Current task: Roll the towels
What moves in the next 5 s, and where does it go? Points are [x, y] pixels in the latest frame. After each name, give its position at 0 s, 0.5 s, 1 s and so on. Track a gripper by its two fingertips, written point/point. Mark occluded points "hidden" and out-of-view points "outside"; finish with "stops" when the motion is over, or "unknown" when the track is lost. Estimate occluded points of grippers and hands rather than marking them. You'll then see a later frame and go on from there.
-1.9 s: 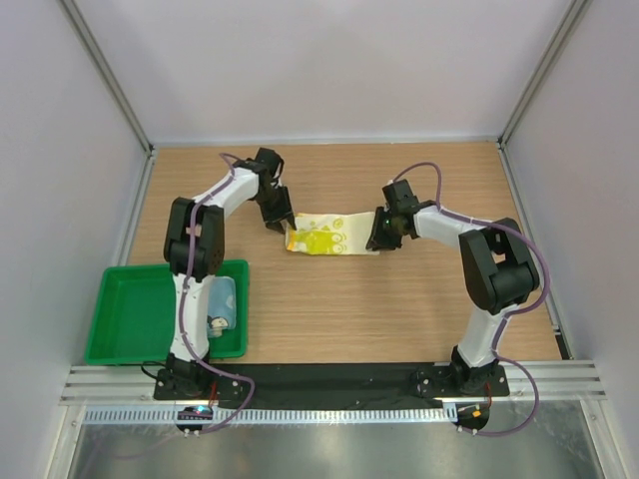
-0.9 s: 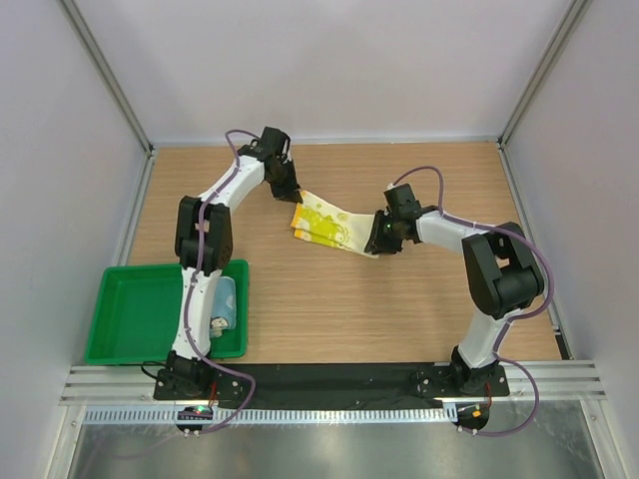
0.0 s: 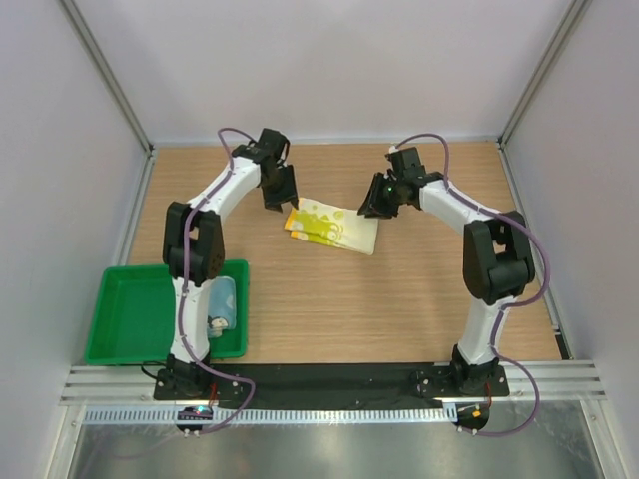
yellow and cream patterned towel: [332, 226] [334, 228] [332, 230] [326, 232] [323, 232] [324, 233] stops
robot's left gripper: [285, 211]/[298, 208] [303, 239]/[313, 237] [301, 239]/[310, 237] [293, 237]/[304, 236] [298, 215]/[311, 214] [293, 227]/[305, 226] [287, 233]/[297, 232] [287, 233]/[297, 232] [287, 233]/[297, 232] [284, 235]/[295, 236] [313, 230]/[324, 235]
robot's right gripper: [359, 214]/[365, 216] [364, 231]/[368, 233] [374, 234]/[378, 236] [358, 229]/[361, 231] [346, 253]/[348, 255] [348, 266]/[349, 267] [349, 270]/[351, 272] [345, 212]/[347, 214] [370, 237]/[371, 239] [389, 238]/[392, 241] [424, 227]/[429, 231]

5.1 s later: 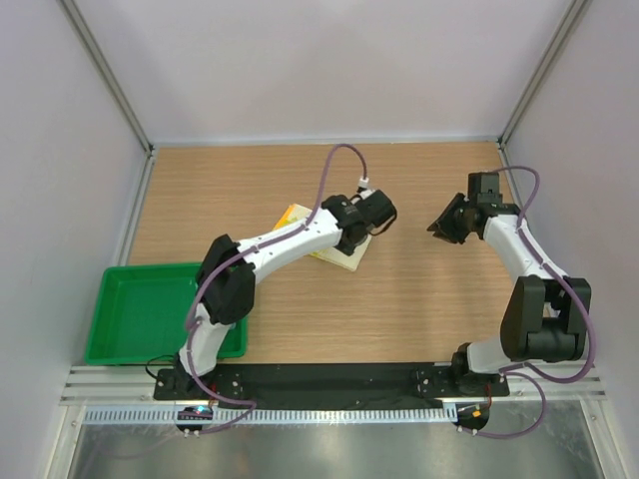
yellow and cream patterned towel: [323, 237] [323, 237] [323, 238] [322, 238] [320, 237] [319, 237] [319, 237] [322, 240] [334, 251] [331, 255] [325, 253]
robot's left gripper: [326, 237]/[337, 244] [346, 259]/[356, 266] [353, 263]/[363, 271] [355, 268]/[356, 270] [348, 271]/[348, 271] [345, 269]/[345, 269] [347, 266]/[347, 266] [349, 274]/[349, 274] [358, 280]/[358, 280] [353, 274]/[353, 274] [343, 274]/[343, 274]
robot's right gripper: [430, 229]/[435, 234] [444, 236]/[450, 242] [443, 238]/[448, 244] [441, 239]/[446, 244] [394, 240]/[406, 254] [362, 239]/[372, 252] [363, 246]/[364, 248] [364, 245]/[366, 247] [386, 228]/[397, 239] [391, 221]/[402, 230] [374, 235]/[380, 240]

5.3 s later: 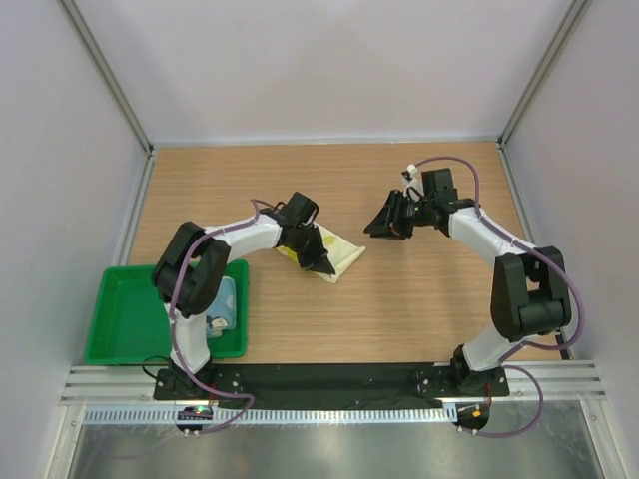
yellow and cream patterned towel: [321, 250] [313, 248] [309, 246] [308, 246] [307, 246] [305, 243] stops
robot's left gripper: [334, 272]/[334, 272] [322, 276]/[322, 276] [322, 274]/[322, 274] [322, 274]/[322, 274] [321, 274]/[321, 274] [302, 265]/[310, 263] [328, 260]/[336, 264] [331, 264]/[339, 268] [326, 263]/[335, 268] [318, 266]/[327, 271] [318, 268]/[321, 270]
robot's right gripper: [365, 231]/[370, 235] [347, 245]/[349, 247] [334, 260]/[336, 261] [329, 252]/[331, 253] [339, 245]/[341, 246] stops

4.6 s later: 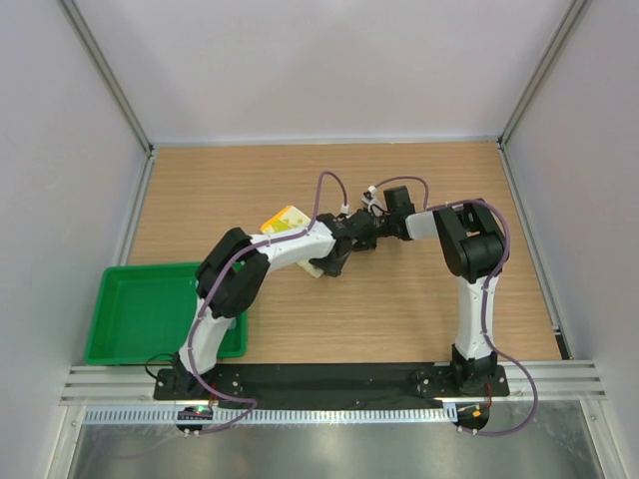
yellow and cream patterned towel: [303, 241] [301, 240] [307, 246] [326, 265] [329, 268] [326, 267] [321, 267] stops
robot's left gripper: [317, 267]/[326, 272] [318, 268]/[320, 269] [321, 270]/[323, 271] [347, 288]/[349, 288] [354, 285]/[355, 285] [353, 276]/[353, 275] [345, 282]/[346, 281] [343, 282]/[343, 282] stops
robot's right gripper: [336, 248]/[337, 248] [336, 247]/[337, 248] [373, 241]/[378, 244] [379, 244]/[392, 251] [376, 253]/[391, 261] [368, 261]/[381, 270] [362, 256]/[363, 258] [348, 257]/[349, 258] [340, 258]/[341, 258] [337, 261]/[338, 262] [335, 261]/[335, 262]

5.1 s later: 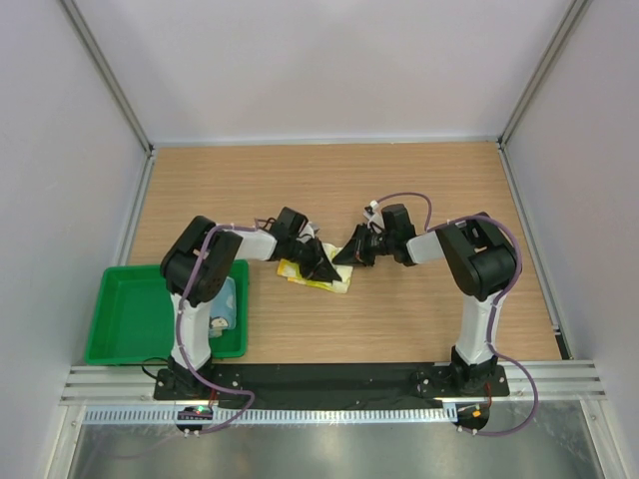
yellow and cream patterned towel: [316, 265] [315, 262] [314, 259] [314, 258] [314, 258] [313, 257] [313, 257] [317, 256] [322, 255] [334, 261] [341, 269]
robot's left gripper: [339, 281]/[340, 280] [328, 279]/[330, 278] [319, 270]/[328, 269] [343, 266]/[352, 271] [331, 277]/[339, 283] [325, 281]/[334, 289] [325, 280]/[334, 287] [327, 280]/[329, 281] [333, 279]/[335, 281] [349, 290]/[351, 291] [357, 294]/[358, 294]
robot's right gripper: [334, 260]/[335, 261] [334, 260]/[335, 260] [334, 259]/[334, 260] [333, 258]/[334, 259] [333, 258]/[333, 258] [333, 258]/[333, 258] [332, 257]/[332, 258] [331, 257]/[332, 257] [343, 250]/[343, 251] [381, 225]/[383, 227] [384, 239]/[391, 245]

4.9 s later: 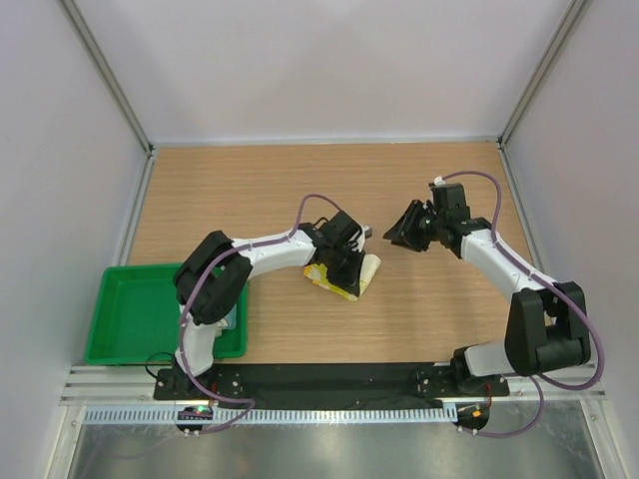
yellow and cream patterned towel: [341, 269] [336, 268] [329, 265] [323, 262] stops
robot's left gripper: [357, 294]/[359, 295] [348, 289]/[349, 289] [337, 285]/[339, 285] [332, 284]/[333, 283] [329, 284]/[331, 283] [323, 283]/[325, 282] [311, 277]/[315, 276] [330, 267]/[335, 269] [331, 277]/[343, 286] [329, 281]/[340, 291] [325, 281]/[336, 292]
robot's right gripper: [385, 236]/[392, 241] [375, 252]/[382, 258] [360, 257]/[364, 260] [347, 259]/[360, 267] [339, 265]/[346, 268] stops

